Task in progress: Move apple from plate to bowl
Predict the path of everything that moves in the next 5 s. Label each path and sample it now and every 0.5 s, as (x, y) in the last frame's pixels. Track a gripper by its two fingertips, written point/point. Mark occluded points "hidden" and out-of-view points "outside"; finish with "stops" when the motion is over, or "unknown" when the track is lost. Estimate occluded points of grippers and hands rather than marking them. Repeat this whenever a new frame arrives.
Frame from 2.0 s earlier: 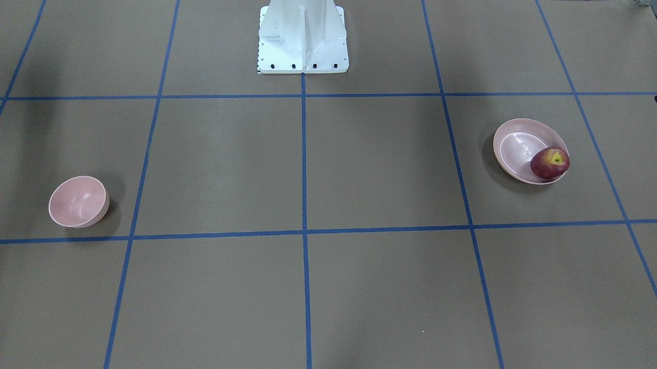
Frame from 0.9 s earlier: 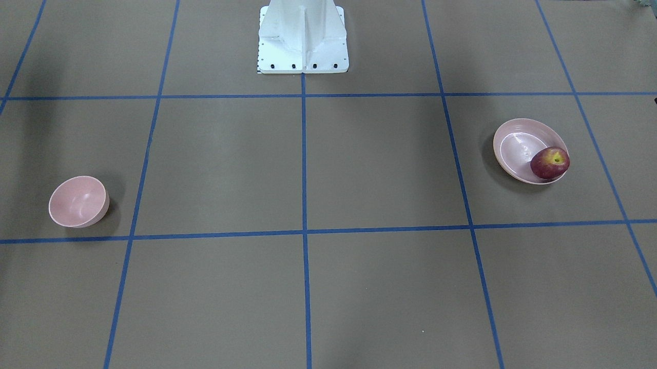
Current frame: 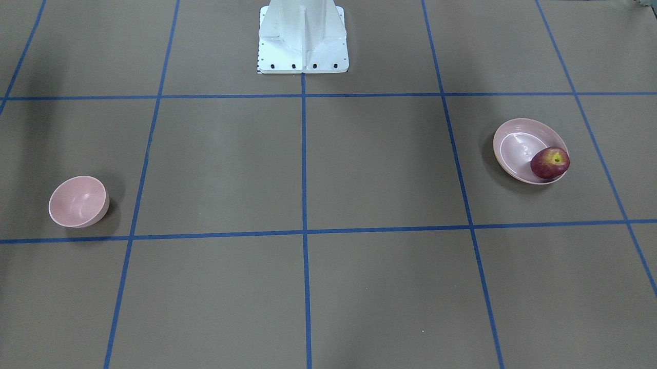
small pink bowl: (79, 202) (79, 202) (79, 202) (79, 202) (79, 202) (80, 201) (82, 199) (138, 204) (217, 213) (296, 221) (308, 219)
robot's right gripper: outside outside outside (45, 179)/(4, 197) (70, 196)/(32, 210) (70, 202)/(40, 212) (60, 207)/(58, 208) (98, 205)/(96, 205) (230, 198)/(228, 197) (284, 215)/(282, 214) (289, 215)/(287, 214)

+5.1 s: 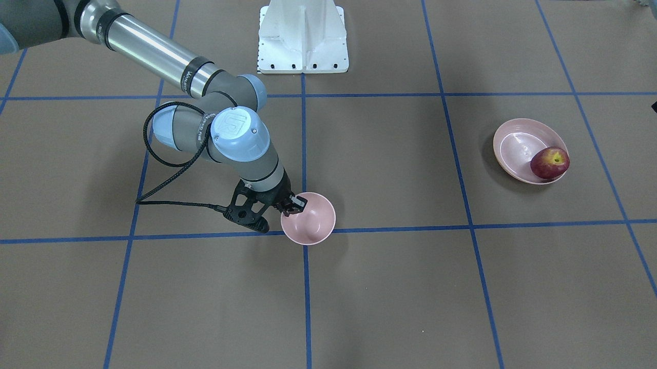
red apple: (550, 162) (550, 162) (550, 162) (550, 162) (550, 162) (550, 163) (548, 163) (542, 162) (535, 161) (492, 166) (400, 179)
robot's left gripper: outside/(656, 111) outside/(632, 116) (622, 130)/(586, 126) (596, 148)/(560, 147) (583, 159)/(549, 158) (575, 160)/(541, 159) (570, 160)/(537, 159) (565, 162)/(533, 161) (556, 167)/(529, 165) (525, 154)/(497, 150) (425, 163)/(391, 158)
robot's right gripper: (288, 213)/(287, 213) (282, 217)/(270, 213) (146, 211)/(112, 202) (87, 188)/(51, 184) (85, 187)/(49, 184) (84, 189)/(49, 185) (85, 190)/(49, 186) (85, 189)/(49, 186) (87, 189)/(52, 185) (91, 190)/(55, 186) (99, 191)/(63, 187)

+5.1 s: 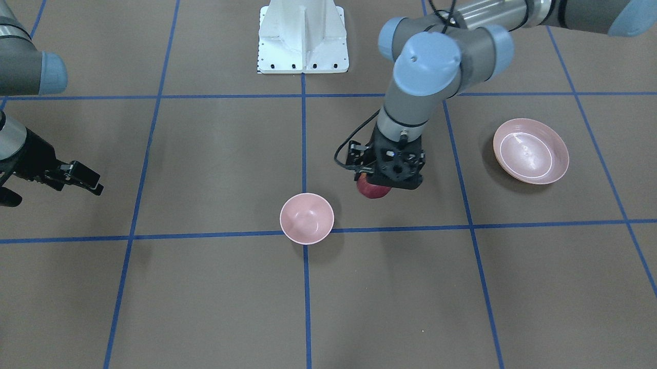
red apple: (374, 182) (344, 194) (314, 206) (305, 210) (305, 213) (305, 220) stops
robot's left gripper: (395, 180)/(361, 175) (335, 217)/(300, 214) (322, 217)/(288, 214) (323, 212)/(290, 210) (325, 213)/(290, 210) (330, 215)/(292, 212) (381, 198)/(342, 195) (544, 172)/(503, 161) (637, 153)/(593, 141) outside/(621, 151) outside/(626, 151)
robot's right gripper: (100, 192)/(64, 188) (102, 193)/(66, 189) (102, 193)/(67, 189) (103, 192)/(67, 189) (104, 192)/(68, 188) (104, 192)/(68, 189) (103, 192)/(67, 189) (69, 198)/(31, 196) (4, 195)/outside outside outside

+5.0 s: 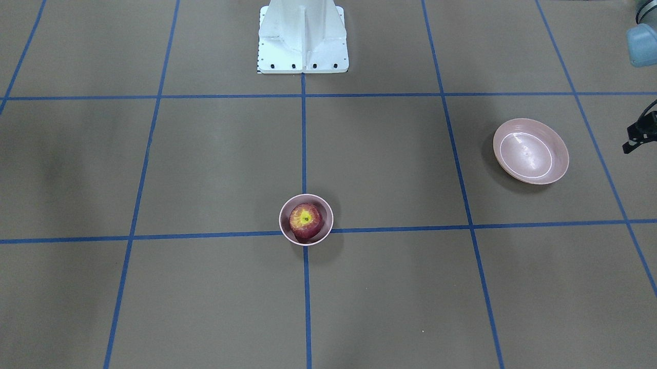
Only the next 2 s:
robot's left gripper: outside/(626, 151) outside/(620, 142) outside/(619, 139) stops

